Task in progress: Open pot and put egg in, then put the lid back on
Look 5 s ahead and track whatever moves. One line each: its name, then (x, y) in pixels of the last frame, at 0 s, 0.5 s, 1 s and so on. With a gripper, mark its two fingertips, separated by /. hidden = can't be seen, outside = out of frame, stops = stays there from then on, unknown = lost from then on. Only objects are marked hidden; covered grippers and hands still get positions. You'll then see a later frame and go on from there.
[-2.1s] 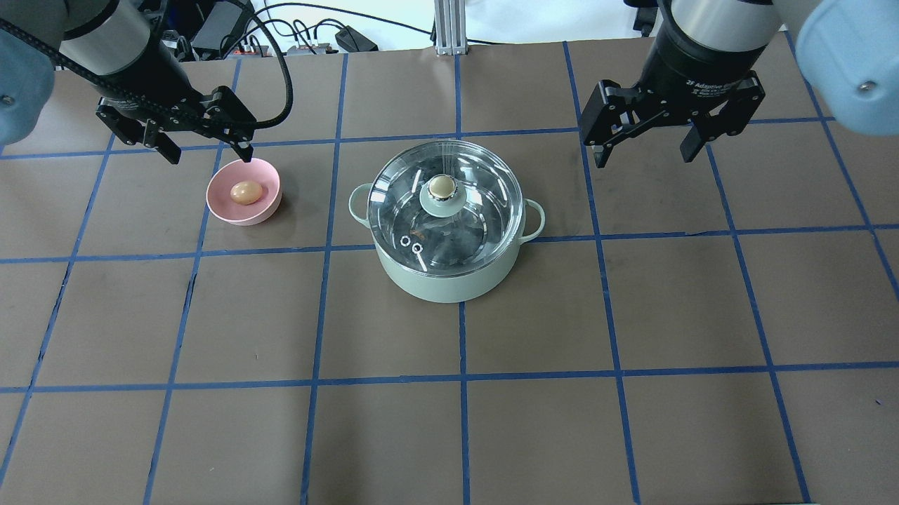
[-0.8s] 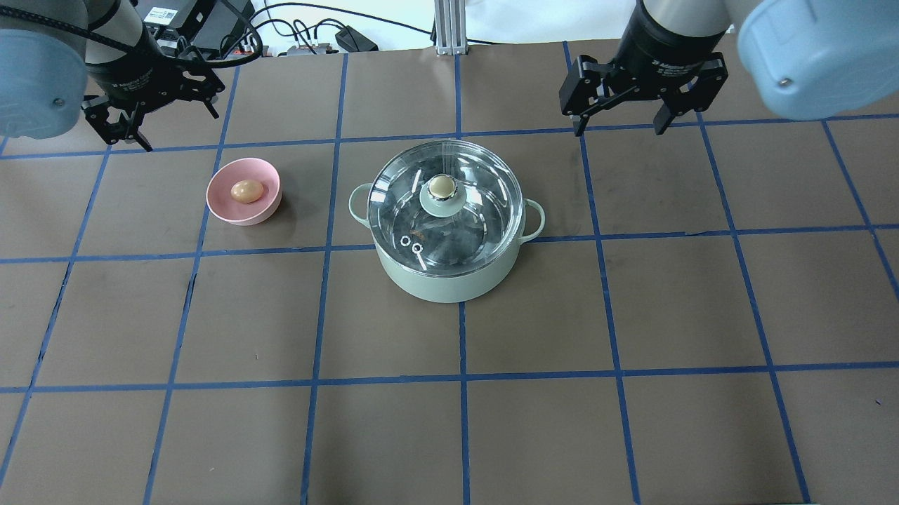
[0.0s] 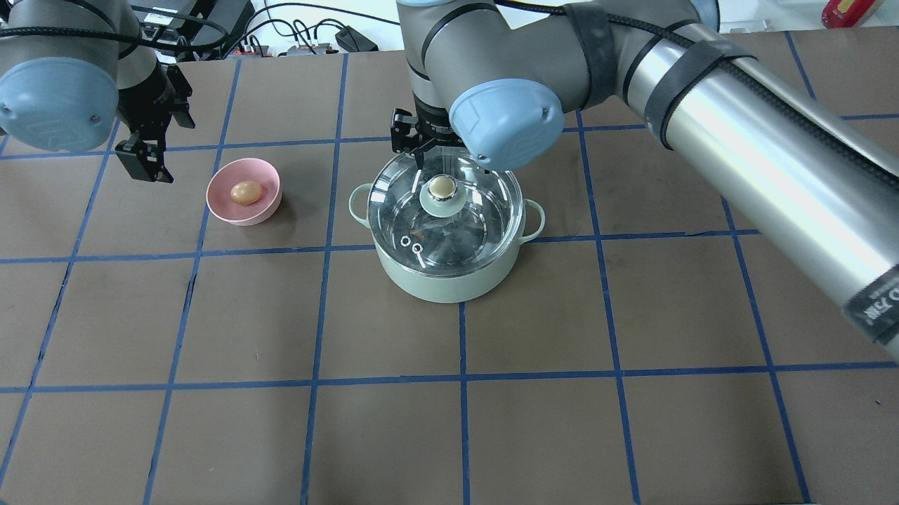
glass pot lid: (445, 208) (445, 208) (446, 206) (446, 204) (465, 195) (565, 168) (635, 165) (654, 167) stops
robot's left gripper: (167, 178)/(187, 129) (192, 186)/(200, 139) (206, 190)/(209, 148) (224, 195)/(226, 159) (228, 198)/(229, 164) (233, 204)/(234, 171) (235, 209)/(237, 175) (237, 211)/(239, 178) (239, 213)/(241, 181) (241, 214)/(243, 184) (243, 209)/(244, 191)
robot's right gripper: (426, 163)/(487, 168) (419, 182)/(476, 186) (419, 186)/(471, 191) (429, 191)/(459, 194) (436, 174)/(468, 177) (546, 138)/(585, 141) (636, 138)/(679, 142) stops

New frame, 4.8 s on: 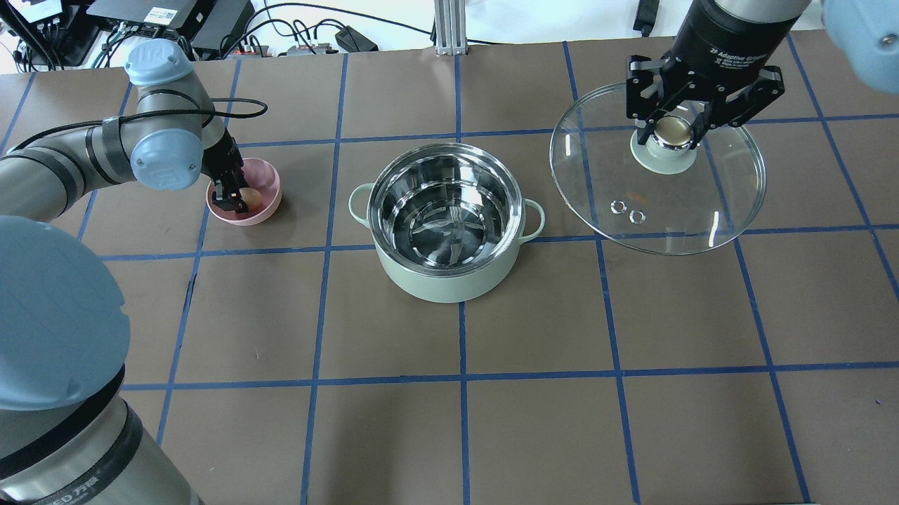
brown egg: (246, 198) (241, 186) (236, 174) (242, 148) (314, 137) (391, 163) (424, 190) (442, 213) (447, 224) stops
robot's left gripper: (243, 211)/(244, 190) (243, 207)/(243, 189) (236, 191)/(236, 171) (228, 162)/(229, 139) (303, 146)/(307, 119) (388, 177)/(395, 150) (427, 211)/(434, 186) (438, 230)/(444, 207) (438, 238)/(445, 216) (437, 239)/(444, 217) (434, 230)/(444, 199)

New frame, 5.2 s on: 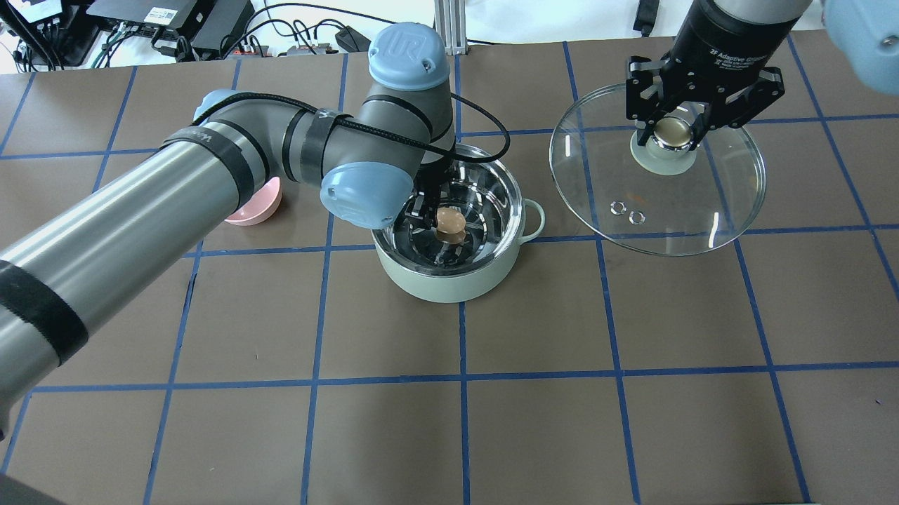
glass pot lid: (657, 168) (615, 166) (516, 179) (449, 196) (444, 204) stops
robot's left gripper: (431, 223)/(443, 191) (360, 179)/(384, 146) (265, 140)/(311, 110) (242, 134)/(307, 129) (236, 146)/(305, 145) (222, 153)/(290, 158) (201, 157)/(269, 158) stops
robot's right gripper: (643, 141)/(685, 145) (625, 138)/(666, 143) (488, 153)/(524, 158) (425, 174)/(457, 179) (426, 186)/(457, 190) (425, 187)/(456, 191) (426, 190)/(456, 193) (426, 191)/(457, 194) (426, 192)/(457, 195) (419, 190)/(464, 193) (412, 184)/(470, 188)

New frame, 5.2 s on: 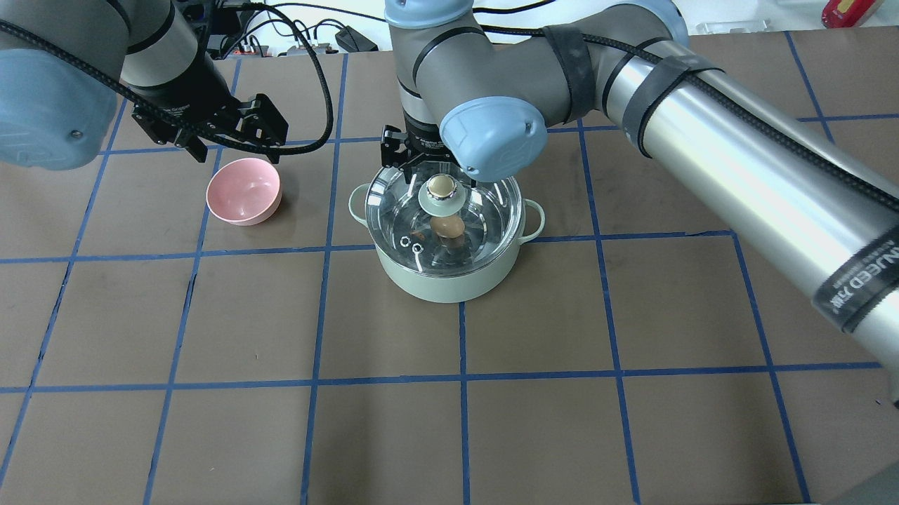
robot's left gripper: (209, 157)/(275, 158) (208, 157)/(275, 158) (208, 157)/(274, 157) (205, 161)/(272, 163) (205, 169)/(272, 170) (205, 176)/(272, 177) (206, 177)/(272, 179) (206, 178)/(273, 180) stops
robot's right gripper: (413, 179)/(472, 183) (471, 154)/(537, 162) (587, 158)/(661, 164) (609, 164)/(685, 170) stops

